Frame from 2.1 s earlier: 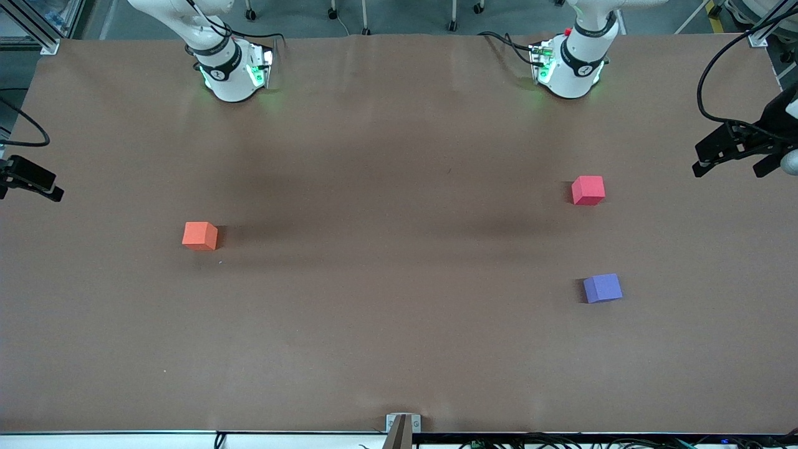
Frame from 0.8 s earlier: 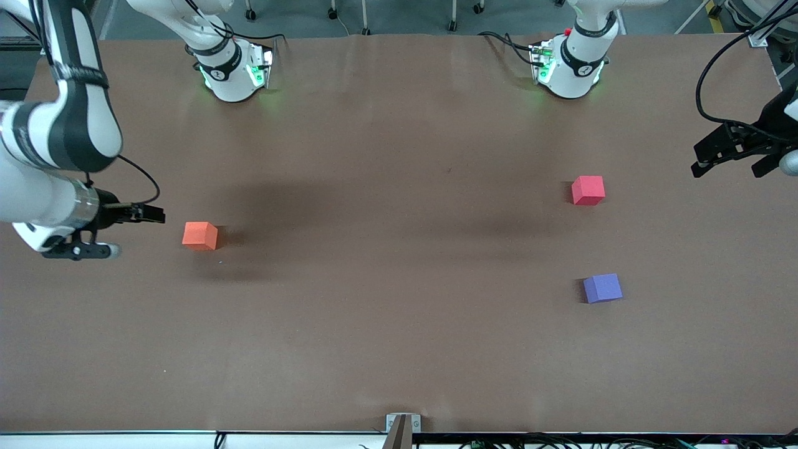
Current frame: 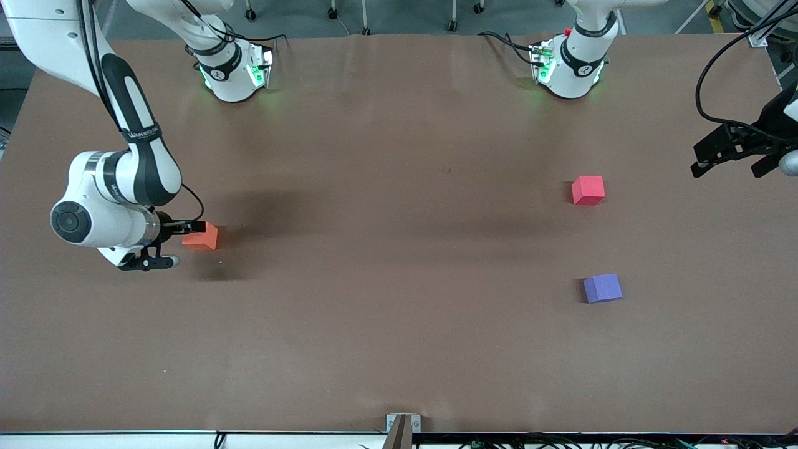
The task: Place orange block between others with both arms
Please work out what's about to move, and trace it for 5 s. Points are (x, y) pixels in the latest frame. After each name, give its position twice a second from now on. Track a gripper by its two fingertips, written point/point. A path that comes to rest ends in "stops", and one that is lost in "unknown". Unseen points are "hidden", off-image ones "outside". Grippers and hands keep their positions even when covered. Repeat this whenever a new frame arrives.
orange block: (199, 236) (199, 236) (199, 236) (217, 237) (292, 240) (367, 244) (388, 241) (401, 236) (410, 233) stops
robot's left gripper: (695, 174)/(751, 173) (695, 174)/(751, 173) (695, 174)/(751, 173) (695, 174)/(751, 173) (695, 173)/(750, 173) (693, 173)/(749, 173) (692, 173)/(748, 173) (684, 175)/(738, 176) (672, 177)/(724, 177) (605, 199)/(651, 200) (494, 226)/(535, 224)
robot's right gripper: (168, 229)/(201, 228) (175, 236)/(207, 234) (179, 233)/(209, 232) (187, 233)/(206, 232) (217, 248)/(237, 242) (353, 240)/(366, 225) (392, 237)/(396, 220) (403, 239)/(403, 222) (406, 245)/(407, 214) (339, 247)/(359, 215) (241, 263)/(284, 251)

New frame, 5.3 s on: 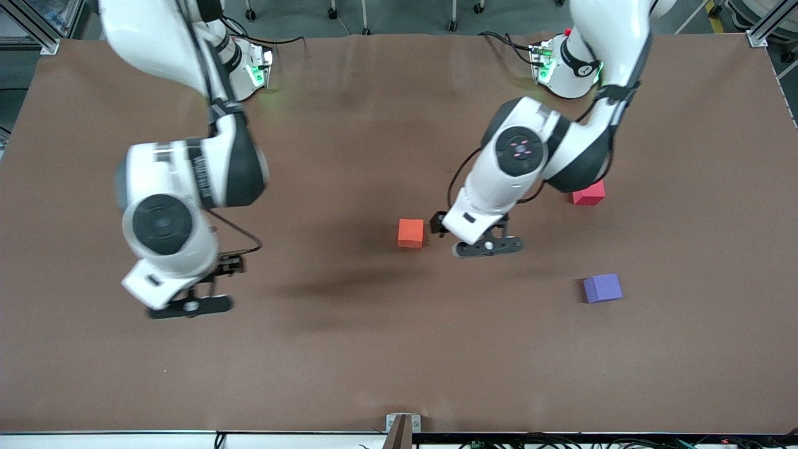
orange block: (410, 233) (410, 233) (410, 233) (410, 233) (410, 233) (470, 256) (537, 245) (589, 239) stops
robot's left gripper: (442, 234)/(481, 230) (401, 241)/(435, 238) (393, 240)/(426, 238) (390, 233)/(420, 231) (398, 241)/(419, 239) (458, 257)/(481, 250) (524, 245)/(547, 237) (579, 239)/(601, 233) (579, 245)/(599, 241) stops
robot's right gripper: (183, 275)/(231, 270) (50, 256)/(104, 265) outside/(35, 220) outside/(46, 208) (16, 192)/(68, 194) (16, 187)/(67, 190) (16, 188)/(68, 190) (16, 189)/(69, 191) (21, 190)/(73, 191) (24, 190)/(76, 191) (28, 191)/(81, 191)

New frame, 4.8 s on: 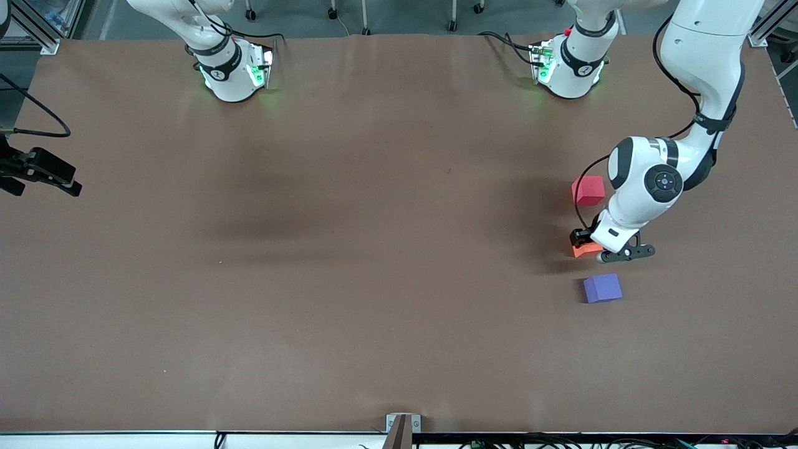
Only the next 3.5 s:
robot's left gripper: (577, 246)/(598, 242) (578, 246)/(598, 242) (580, 245)/(600, 242) (581, 243)/(609, 239) (608, 239)/(645, 233) (637, 230)/(682, 224) (673, 207)/(726, 206) (707, 189)/(763, 187)

